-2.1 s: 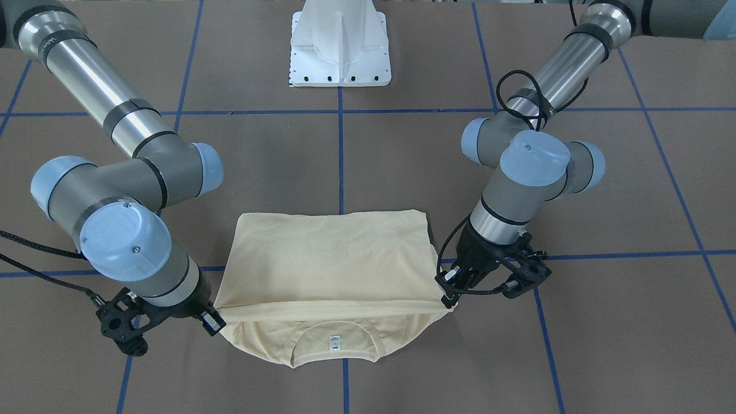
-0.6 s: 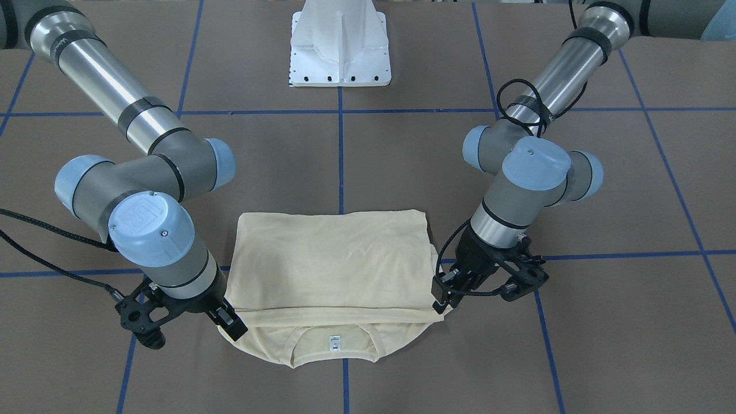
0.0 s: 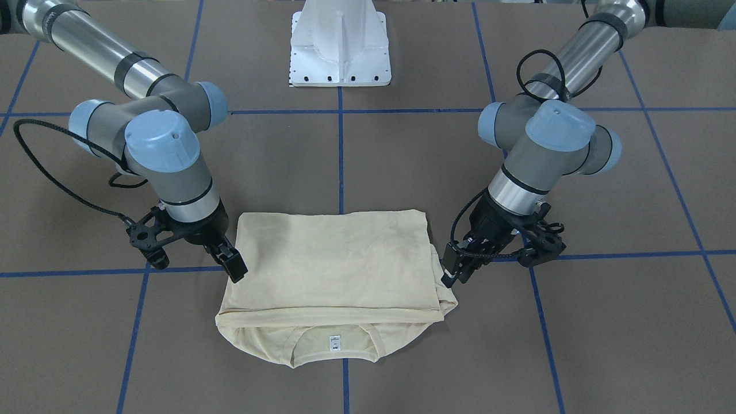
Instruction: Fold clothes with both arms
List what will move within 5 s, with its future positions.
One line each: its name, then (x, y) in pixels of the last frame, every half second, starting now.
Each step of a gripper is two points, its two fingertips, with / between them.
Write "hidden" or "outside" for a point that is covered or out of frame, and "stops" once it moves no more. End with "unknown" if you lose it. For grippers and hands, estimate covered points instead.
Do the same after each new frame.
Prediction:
cream T-shirt: (332, 283) (332, 283) (332, 283) (332, 283) (332, 283) (332, 283) (332, 283) (332, 283) (332, 282) (326, 271) (316, 238)
robot's left gripper: (459, 281)/(445, 285) (460, 271)/(446, 275) (460, 271)/(446, 274) (464, 271)/(450, 274) (464, 271)/(450, 274) (464, 271)/(450, 274) (463, 271)/(450, 274) (464, 271)/(450, 274) (463, 269)/(449, 272) (462, 251)/(449, 253) (456, 237)/(443, 239)
robot's right gripper: (238, 279)/(213, 252) (232, 235)/(215, 210) (250, 218)/(234, 195) (253, 220)/(238, 198) (252, 223)/(238, 202) (252, 223)/(239, 203) (251, 224)/(239, 206) (250, 221)/(245, 212) (249, 214)/(249, 213) (242, 192)/(242, 192) (256, 151)/(255, 151)

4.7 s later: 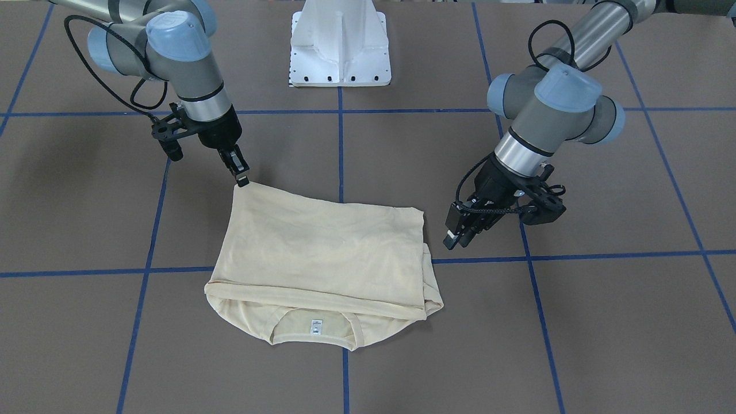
cream T-shirt: (323, 266) (312, 222) (305, 191) (305, 180) (305, 179) (305, 179) (305, 179) (305, 179) (307, 180) (311, 182) (314, 184)
robot's left gripper: (460, 245)/(447, 247) (452, 231)/(438, 233) (444, 224)/(431, 226) (434, 201)/(420, 203) (421, 183)/(407, 185) (415, 180)/(401, 181) (415, 182)/(400, 183) (414, 185)/(399, 186) (411, 187)/(398, 187) (405, 188)/(405, 188) (414, 199)/(413, 199)
robot's right gripper: (244, 183)/(244, 183) (266, 129)/(266, 128) (286, 85)/(286, 85) (289, 76)/(275, 63) (278, 98)/(254, 75) (270, 126)/(246, 101) (269, 129)/(245, 105) (267, 133)/(244, 107) stops

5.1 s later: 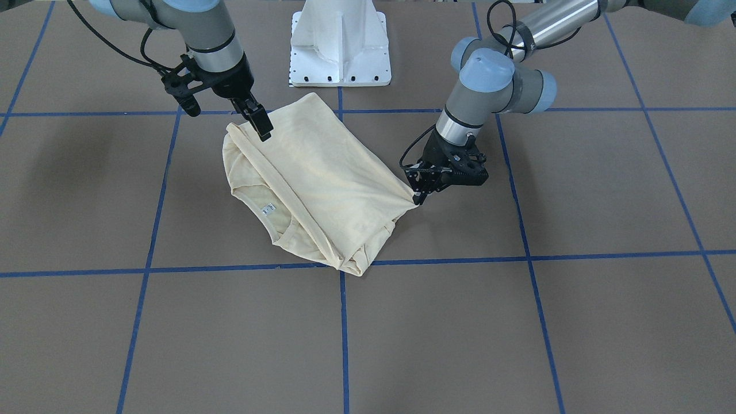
cream T-shirt: (315, 184) (333, 206) (344, 221) stops
robot's left gripper: (417, 205)/(416, 205) (424, 255)/(423, 255) (415, 304)/(408, 304) (439, 302)/(420, 301) (481, 257)/(462, 254) (505, 239)/(485, 235) stops
robot's right gripper: (266, 138)/(243, 112) (266, 139)/(244, 113) (271, 142)/(248, 117) (292, 154)/(268, 130) (324, 135)/(289, 122) (331, 122)/(299, 125) (332, 131)/(315, 135) (333, 130)/(318, 134) (326, 130)/(313, 133) (318, 130)/(318, 130) (300, 123)/(299, 123)

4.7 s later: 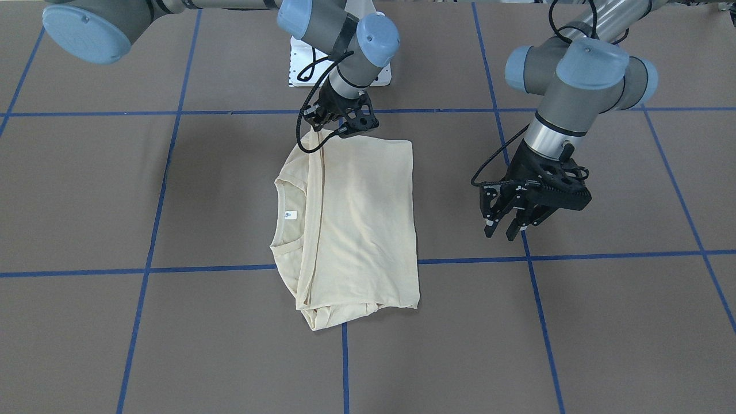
robot's right gripper: (315, 128)/(314, 128) (294, 121)/(294, 121) (295, 127)/(294, 127) (297, 131)/(289, 131) (318, 140)/(293, 135) (321, 158)/(304, 143) (307, 154)/(298, 136) (306, 149)/(299, 129) stops

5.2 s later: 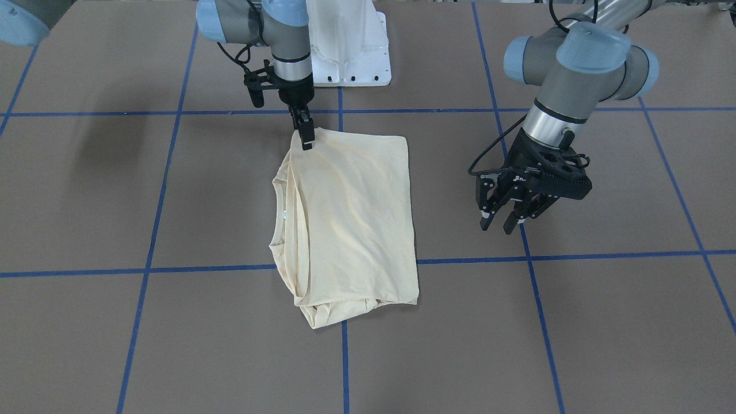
robot's left gripper: (505, 232)/(483, 228) (505, 228)/(484, 225) (505, 227)/(484, 224) (506, 227)/(484, 224) (505, 227)/(483, 223) (478, 204)/(457, 202) (430, 155)/(413, 155) (407, 132)/(394, 136) (402, 126)/(391, 132) stops
robot's right gripper: (307, 149)/(298, 130) (306, 147)/(300, 133) (304, 141)/(303, 141) (308, 143)/(307, 142) (306, 140)/(306, 140) (298, 136)/(298, 135) (295, 131)/(295, 130) stops

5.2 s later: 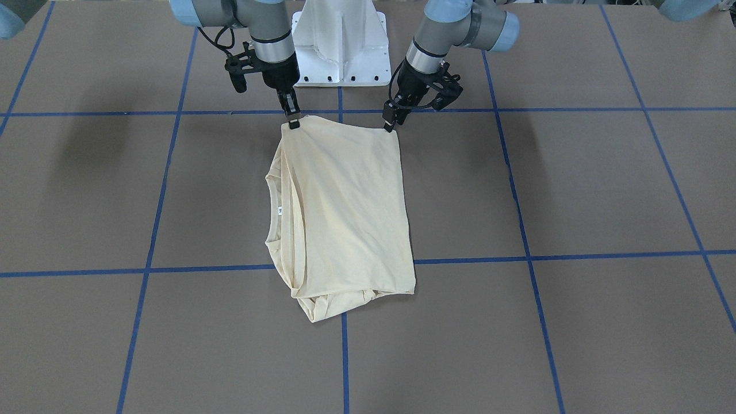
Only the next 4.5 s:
cream T-shirt: (342, 215) (342, 215) (342, 215) (341, 213) (339, 206) (337, 184) (339, 198) (341, 213) (343, 228) (344, 234)
robot's left gripper: (397, 125)/(387, 131) (396, 127)/(386, 133) (394, 129)/(385, 135) (386, 129)/(386, 129) (381, 111)/(381, 111) (387, 94)/(387, 94) (404, 144)/(404, 144) (408, 196)/(408, 196) (408, 234)/(408, 234) (409, 253)/(409, 253)
robot's right gripper: (295, 128)/(294, 127) (294, 128)/(294, 127) (294, 128)/(294, 127) (295, 128)/(294, 127) (292, 117)/(292, 116) (286, 102)/(286, 101) (283, 151)/(283, 149) (292, 201)/(291, 200) (291, 237)/(291, 235) (292, 263)/(290, 256)

